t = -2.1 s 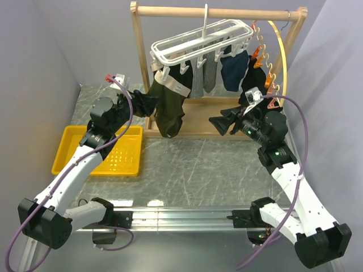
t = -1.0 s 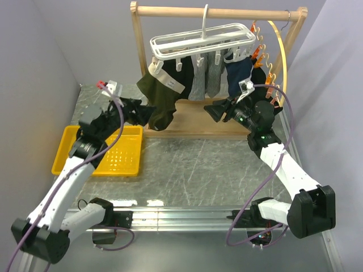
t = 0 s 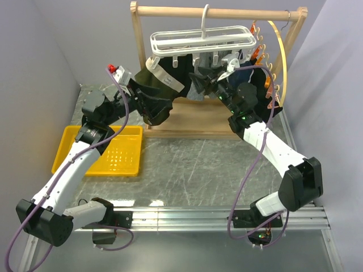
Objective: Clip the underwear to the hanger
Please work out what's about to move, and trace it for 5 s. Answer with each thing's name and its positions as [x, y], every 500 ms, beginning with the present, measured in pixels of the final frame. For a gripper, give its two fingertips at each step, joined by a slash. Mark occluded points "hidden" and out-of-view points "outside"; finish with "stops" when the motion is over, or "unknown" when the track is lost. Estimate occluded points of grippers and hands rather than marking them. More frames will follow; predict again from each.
olive green underwear: [158, 90] [165, 95] [162, 91] [163, 90] [162, 91] [163, 93] [161, 91] [160, 90] stops
robot's left gripper: [160, 90]/[170, 100] [161, 82]/[171, 91] [176, 64]/[185, 70] [185, 59]/[197, 62] [189, 59]/[199, 61] [196, 57]/[196, 57] [193, 56]/[193, 56] stops
robot's right gripper: [189, 73]/[198, 67] [191, 62]/[194, 60] [191, 64]/[193, 63] [189, 65]/[192, 63] [189, 65]/[192, 63] [190, 66]/[193, 64] [191, 79]/[199, 73] [184, 109]/[189, 103] [178, 106]/[182, 99] [178, 93]/[183, 87] [179, 95]/[185, 91]

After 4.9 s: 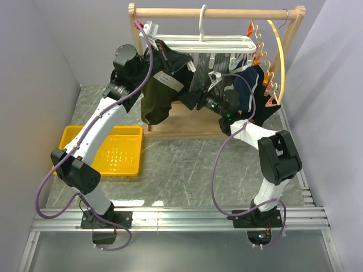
robot's right gripper: [179, 97]/[185, 94] [177, 93]/[182, 89] [175, 92]/[180, 90] [168, 99]/[172, 99] [166, 92]/[168, 92] [167, 93]/[169, 93] [170, 87]/[172, 87] [169, 86]/[170, 86] [170, 94]/[170, 94] [174, 93]/[174, 93] [177, 99]/[177, 99]

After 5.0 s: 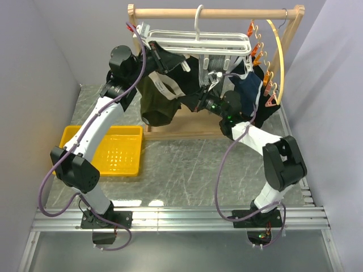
olive green underwear: [159, 94] [162, 92] [159, 92] [159, 92] [158, 88] stops
robot's right gripper: [178, 98]/[178, 98] [180, 95]/[180, 95] [176, 101]/[178, 100] [175, 99]/[179, 95] [180, 107]/[186, 100] [176, 95]/[184, 85] [172, 91]/[179, 78] [170, 87]/[177, 74] [169, 91]/[174, 79] [172, 85]/[175, 78] [176, 90]/[176, 90]

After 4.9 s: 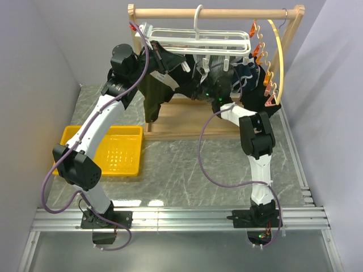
olive green underwear: [156, 87] [159, 89] [160, 90] [162, 89] [163, 87] [163, 84] [165, 83] [166, 83] stops
robot's right gripper: [176, 89]/[176, 89] [175, 91]/[175, 91] [175, 96]/[175, 96] [179, 94]/[179, 94] [180, 87]/[180, 87] [181, 82]/[181, 82] [180, 79]/[180, 79] [180, 78]/[180, 78] [179, 78]/[179, 78] [178, 76]/[178, 76] [178, 75]/[178, 75]

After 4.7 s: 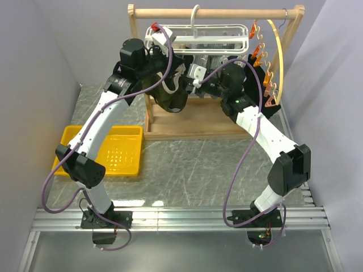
olive green underwear: [168, 82] [168, 82] [168, 83] [163, 85] [165, 86] [159, 90] [148, 94] [156, 93] [152, 92] [152, 89] [154, 88]
robot's left gripper: [184, 62]/[184, 62] [183, 61]/[183, 62] [181, 67]/[185, 70] [169, 75]/[178, 80] [168, 78]/[178, 84] [171, 72]/[180, 77] [174, 71]/[179, 74] [176, 69]/[180, 72] [176, 66]/[180, 70] [173, 58]/[181, 63] [176, 56]/[184, 58]
robot's right gripper: [178, 76]/[178, 76] [179, 74]/[179, 74] [179, 74]/[179, 74] [179, 81]/[179, 81] [182, 77]/[182, 77] [183, 91]/[186, 84] [182, 72]/[188, 63] [175, 66]/[182, 57] [174, 62]/[180, 55] [175, 60]/[178, 57] [175, 60]/[177, 57]

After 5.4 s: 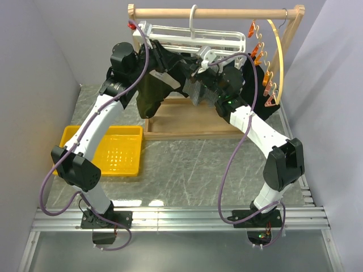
olive green underwear: [155, 87] [154, 88] [154, 88] [153, 88] [152, 90] [151, 89] [152, 90] [148, 92] [157, 88] [156, 87] [156, 84]
robot's right gripper: [175, 60]/[177, 58] [176, 71]/[183, 62] [175, 102]/[178, 92] [172, 98]/[176, 87] [174, 92]/[180, 83] [174, 90]/[179, 85] [171, 90]/[174, 86] [166, 92]/[167, 91] [176, 89]/[176, 89] [175, 92]/[175, 92] [177, 79]/[177, 79]

